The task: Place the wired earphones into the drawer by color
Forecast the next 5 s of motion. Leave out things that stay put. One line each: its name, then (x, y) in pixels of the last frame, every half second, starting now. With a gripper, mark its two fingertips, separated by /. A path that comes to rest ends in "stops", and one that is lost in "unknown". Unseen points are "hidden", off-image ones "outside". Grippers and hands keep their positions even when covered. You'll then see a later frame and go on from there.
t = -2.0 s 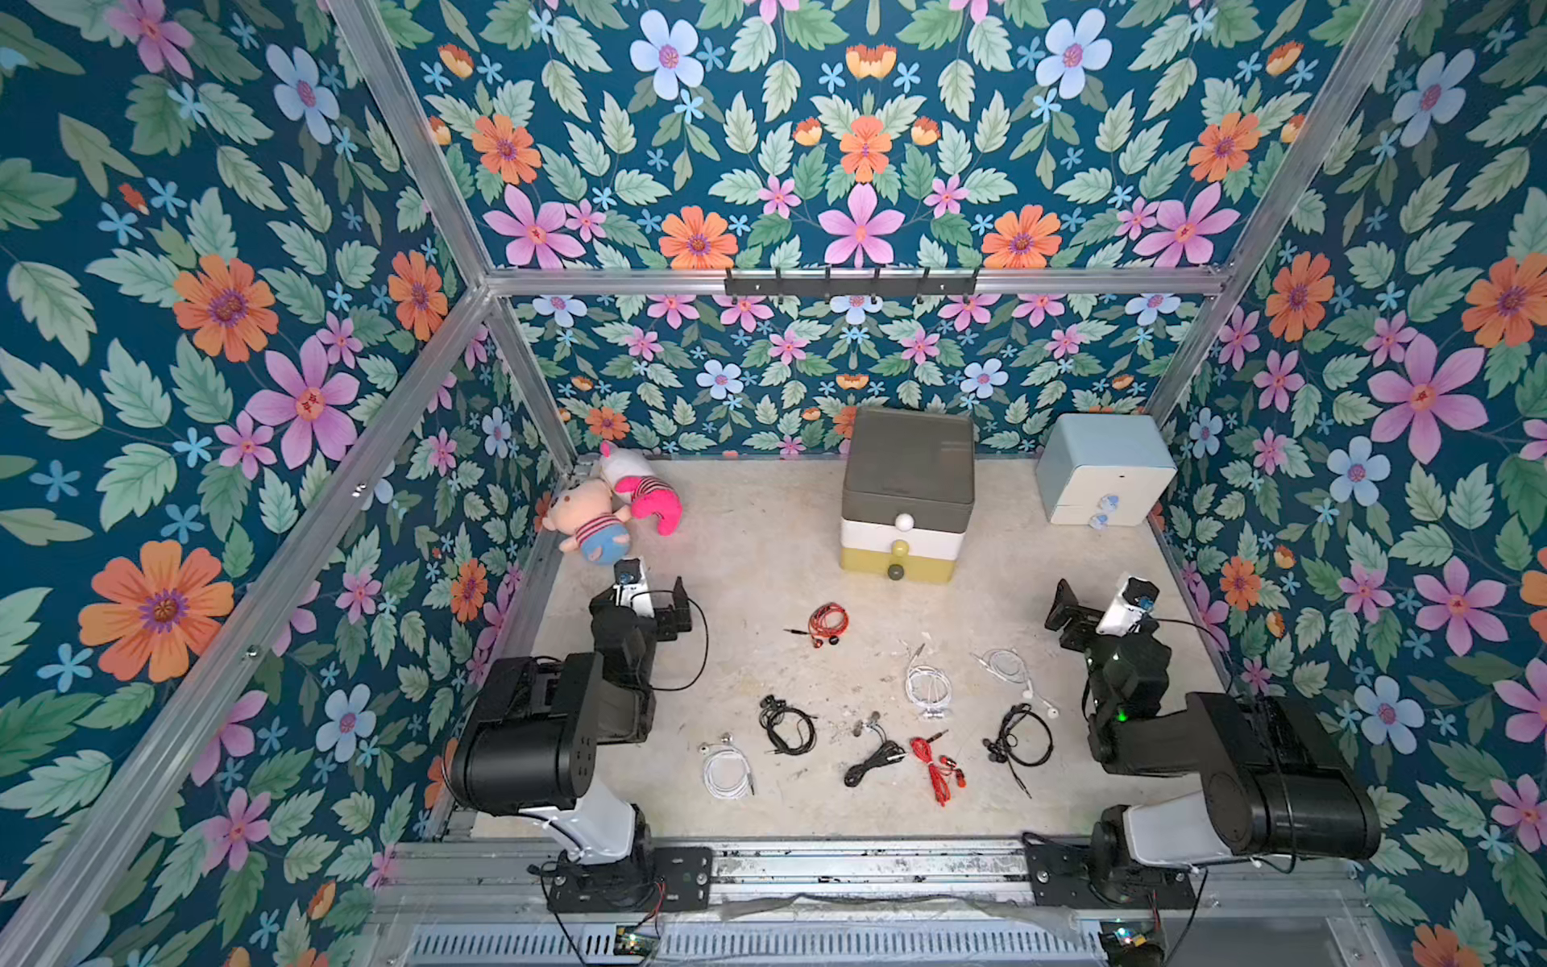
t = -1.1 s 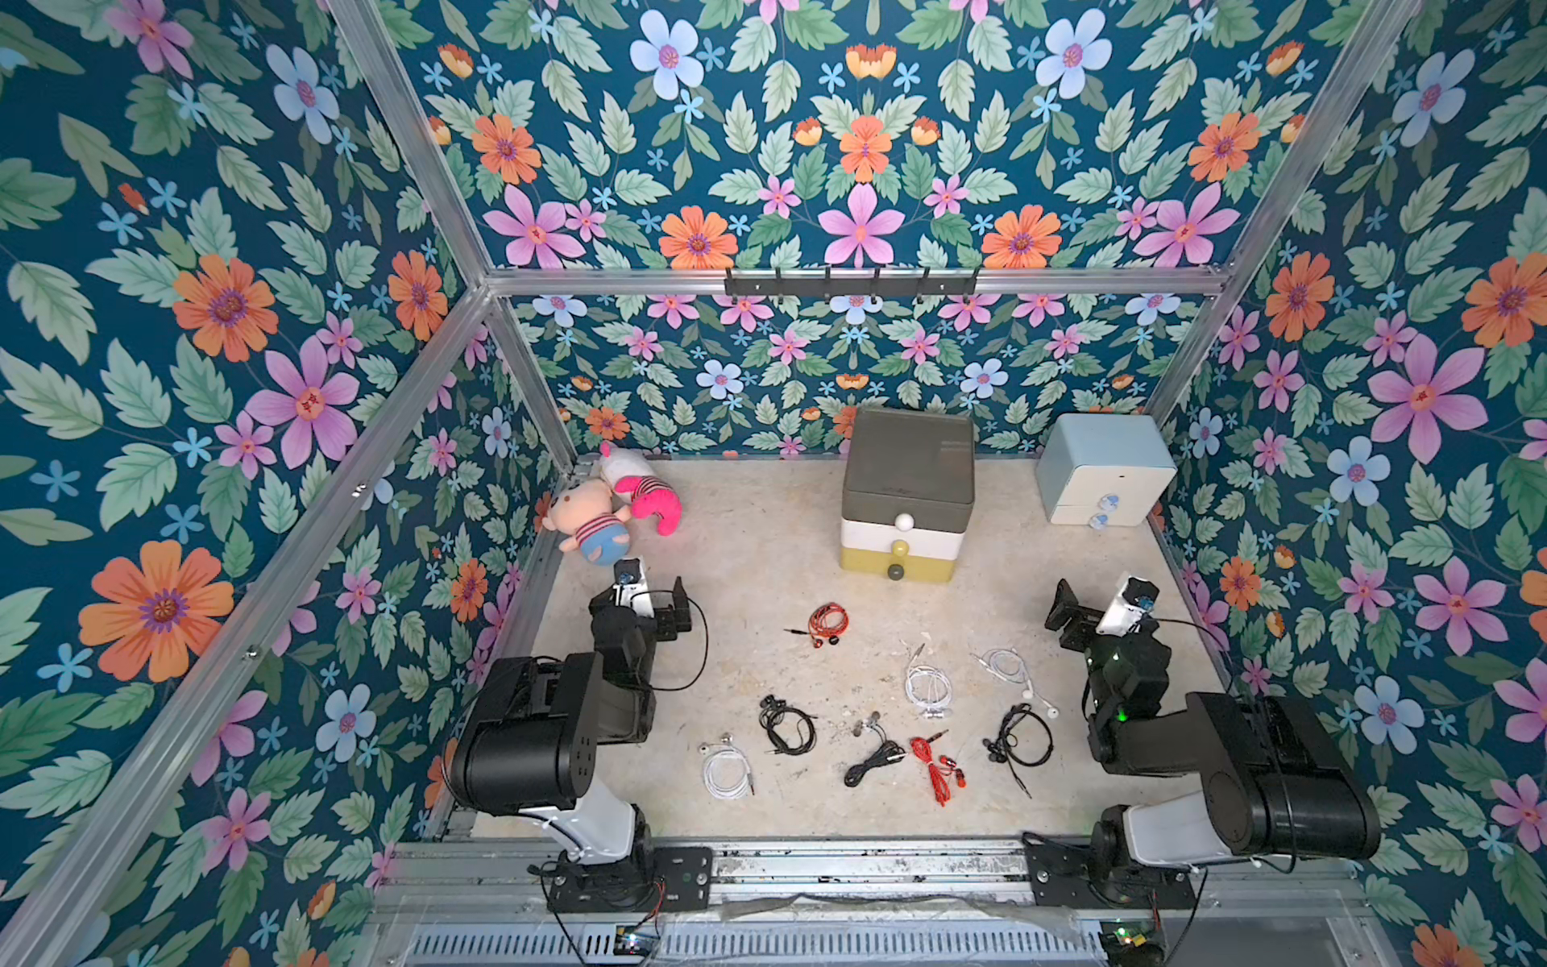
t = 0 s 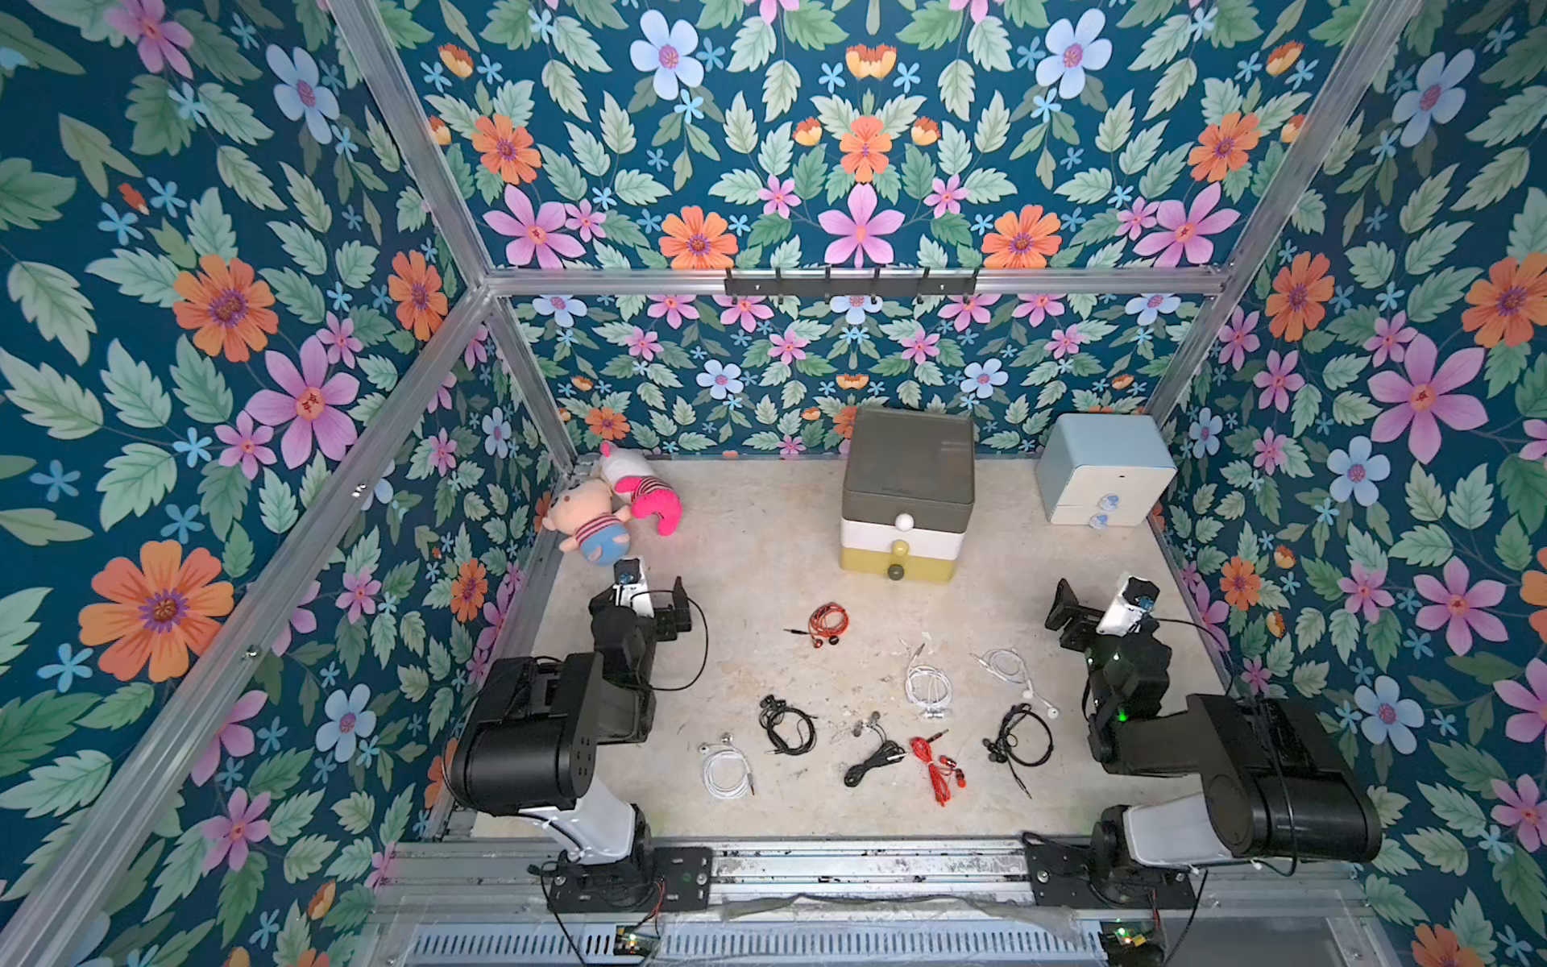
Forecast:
left gripper: (619, 578)/(679, 575) (587, 550)/(649, 548) (606, 552)/(673, 546) (652, 570)/(716, 563) (676, 588)/(732, 583) (686, 593)/(739, 590) (693, 584)/(746, 584) (746, 562)/(796, 574) (797, 548)/(841, 550) (828, 533)/(866, 533) (847, 522)/(879, 522)
right gripper: (1047, 624)/(1064, 578) (1072, 592)/(1091, 542) (1051, 581)/(1053, 531) (1027, 566)/(1018, 523) (1000, 555)/(989, 519) (977, 549)/(965, 517) (964, 553)/(952, 519) (987, 598)/(975, 558) (998, 641)/(984, 592) stops

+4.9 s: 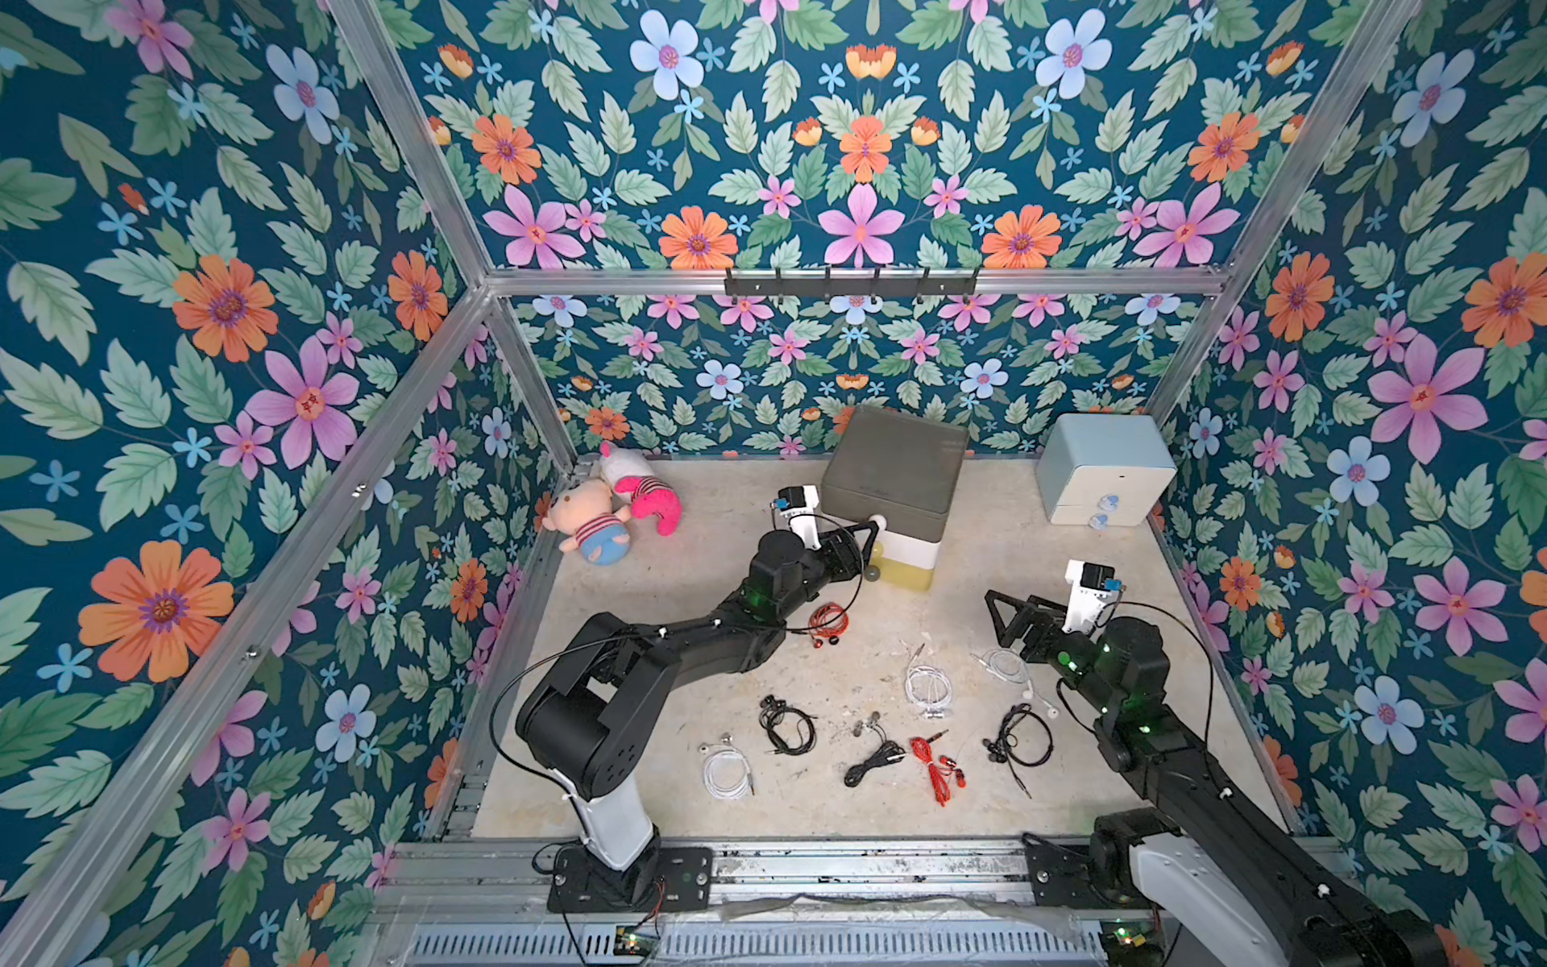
grey drawer with white knob: (892, 479) (892, 479) (892, 479) (889, 488) (886, 498) (879, 514) (875, 526) stops
left gripper: (844, 522)/(877, 522) (858, 520)/(882, 522) (873, 517)/(885, 520) (869, 526)/(881, 530) (864, 537)/(876, 542) (855, 555)/(867, 558) (848, 564)/(860, 569) (839, 571)/(855, 575) (805, 585)/(841, 585) (781, 607)/(822, 609) (795, 616)/(829, 612)

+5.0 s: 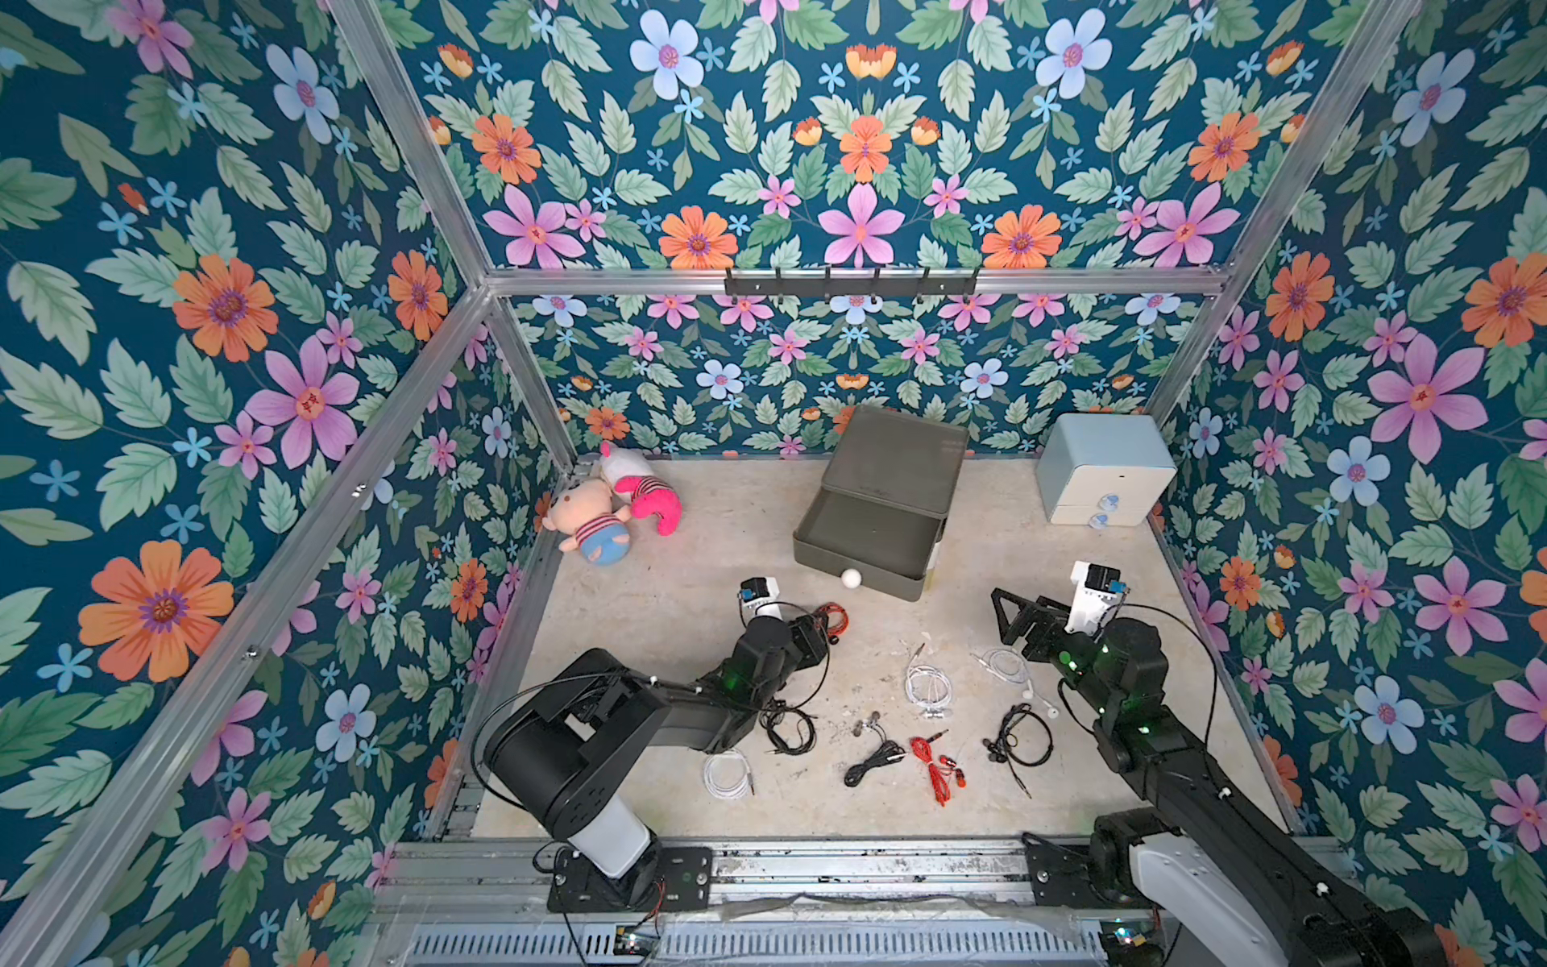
left gripper: (795, 616)/(829, 612) (804, 620)/(833, 617) (812, 623)/(835, 623) (820, 626)/(836, 630) (824, 628)/(834, 633) (815, 632)/(826, 639) stops

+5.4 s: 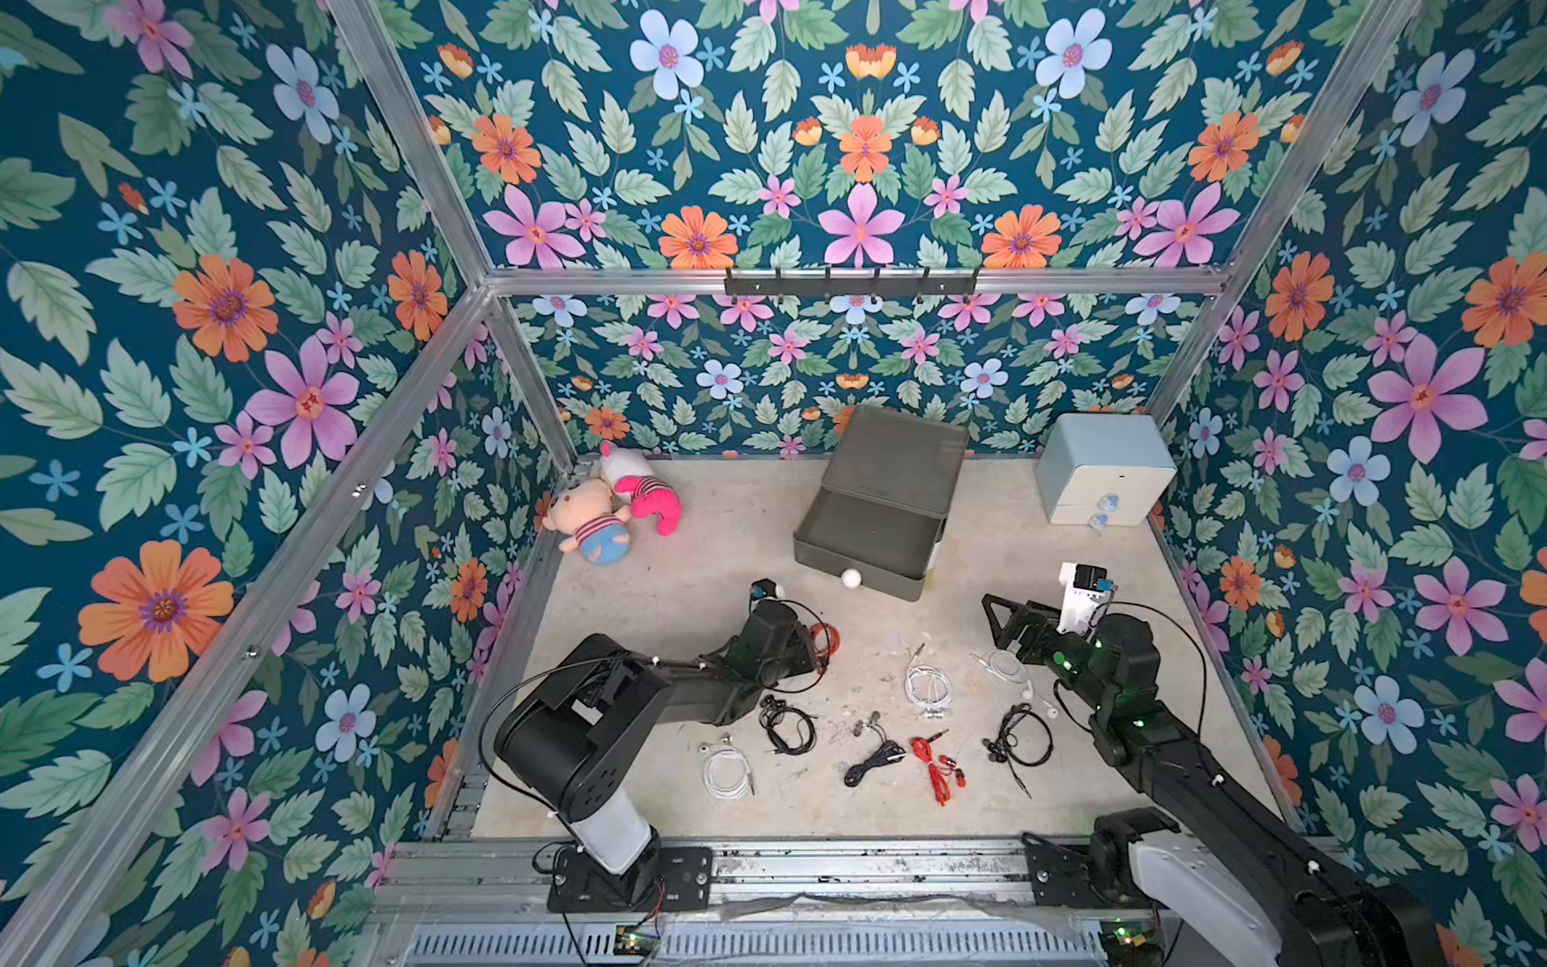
coiled red earphones: (822, 641) (817, 648) (819, 648) hidden hidden hidden hidden (782, 639) (783, 623) (778, 608) (785, 585)
left gripper: (805, 645)/(815, 650) (795, 643)/(815, 650) (798, 643)/(819, 650) (801, 645)/(819, 651) (805, 647)/(818, 652) (805, 649)/(815, 654) (792, 654)/(802, 659) (780, 646)/(789, 651) (773, 628)/(783, 633) (763, 609)/(772, 614) (768, 580)/(776, 585)

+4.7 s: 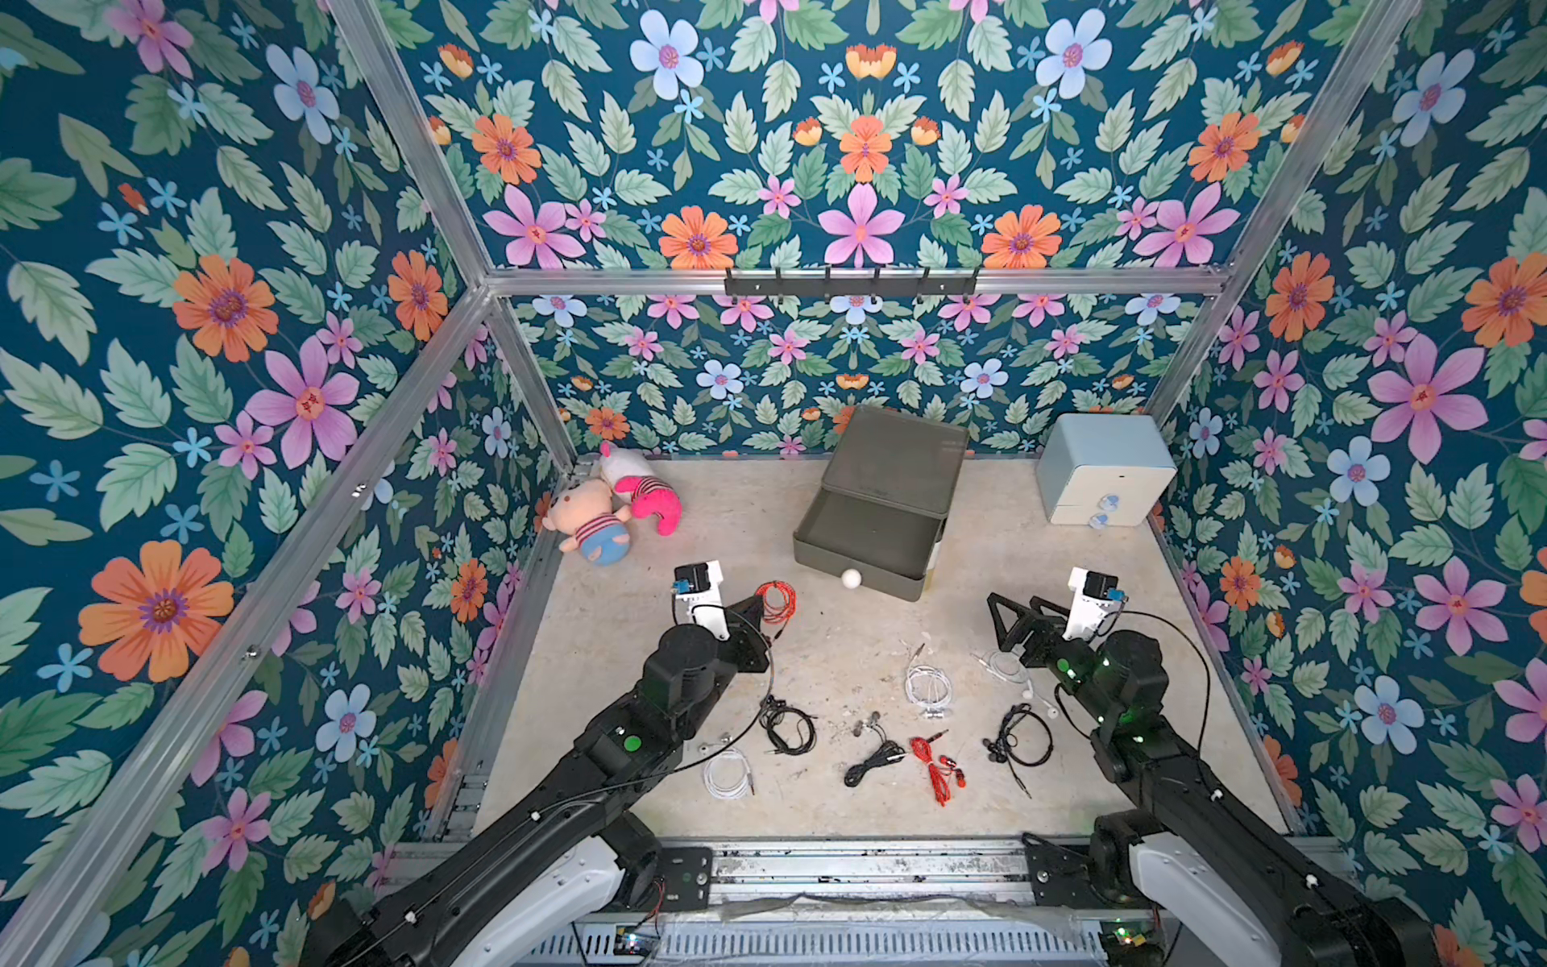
coiled red earphones: (773, 602) (793, 573) (836, 517) stops
left gripper: (757, 602)/(766, 607) (776, 566)/(783, 571) (817, 513)/(824, 517) (825, 503)/(832, 510) (824, 503)/(831, 510) (822, 507)/(829, 514) (826, 504)/(833, 513) (805, 508)/(837, 513) (764, 542)/(813, 542) (721, 592)/(777, 592) (715, 604)/(771, 604)
right gripper: (1003, 648)/(989, 595) (1008, 653)/(996, 597) (1008, 653)/(996, 597) (1008, 653)/(996, 597) (1008, 653)/(996, 597) (1008, 653)/(996, 597) (1008, 653)/(996, 597) (1008, 652)/(995, 596) (995, 662)/(977, 608) (968, 689)/(945, 640) (953, 710)/(931, 666)

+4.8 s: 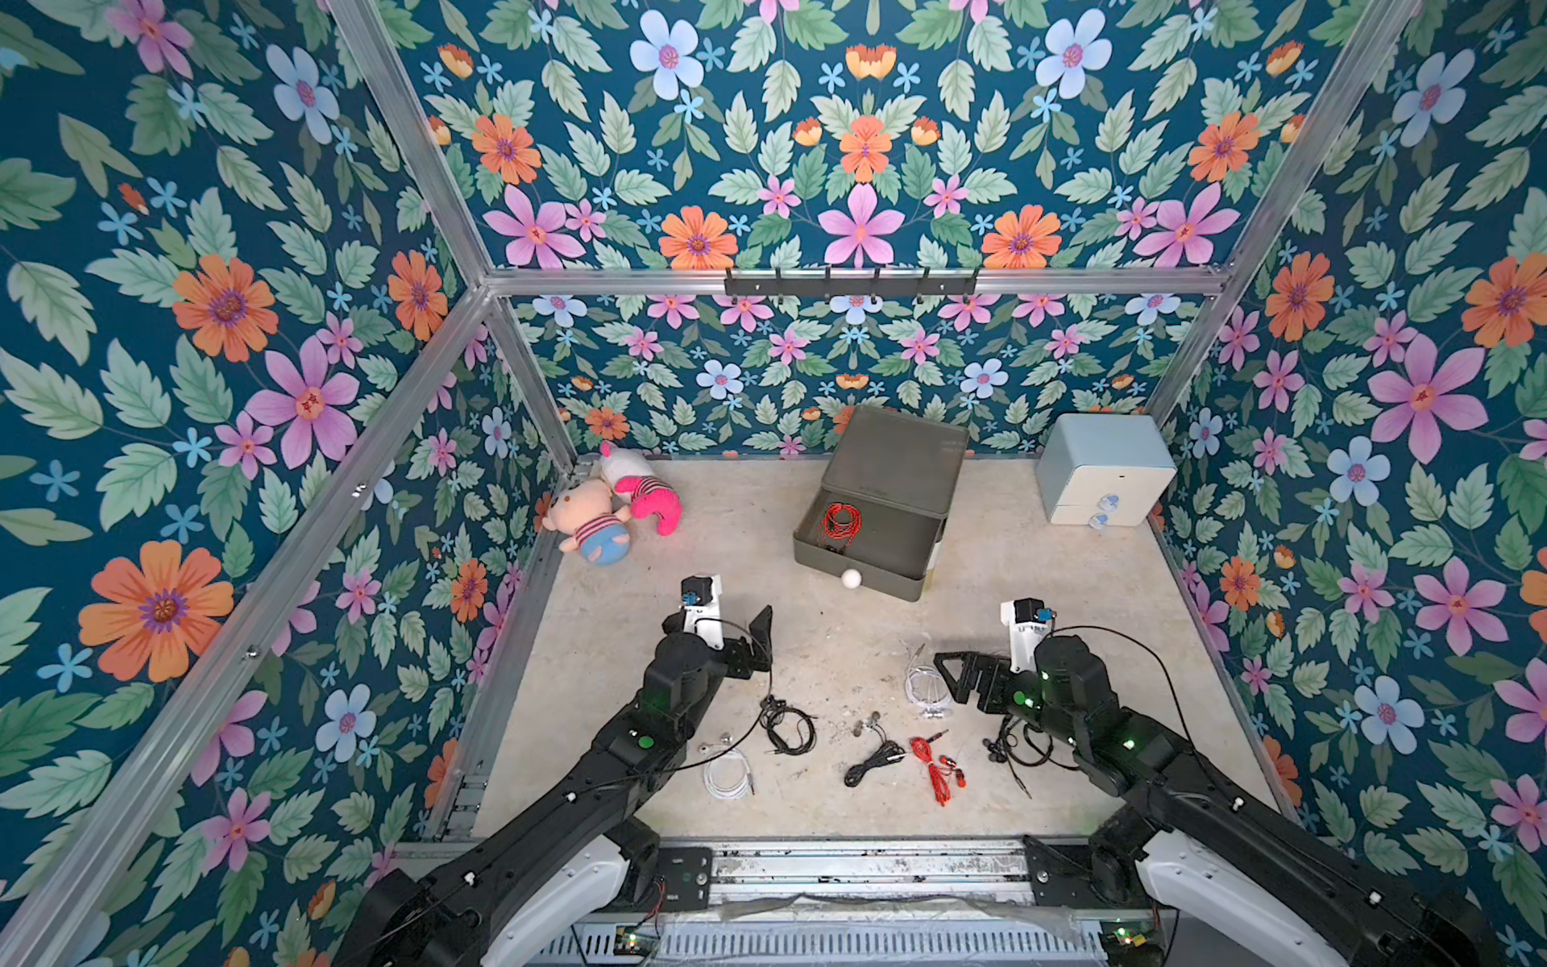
bundled red earphones: (935, 769) (935, 769) (935, 769) (935, 769) (935, 769) (935, 769) (935, 764) (936, 746) (935, 705) (934, 649) (938, 583)
right gripper: (957, 701)/(935, 655) (947, 721)/(926, 678) (940, 751)/(922, 711) (938, 779)/(926, 740) (935, 792)/(927, 755) (934, 789)/(928, 763) (937, 777)/(932, 763) (940, 757)/(936, 747) (943, 719)/(940, 709) (939, 665)/(938, 655) (943, 597)/(940, 587)

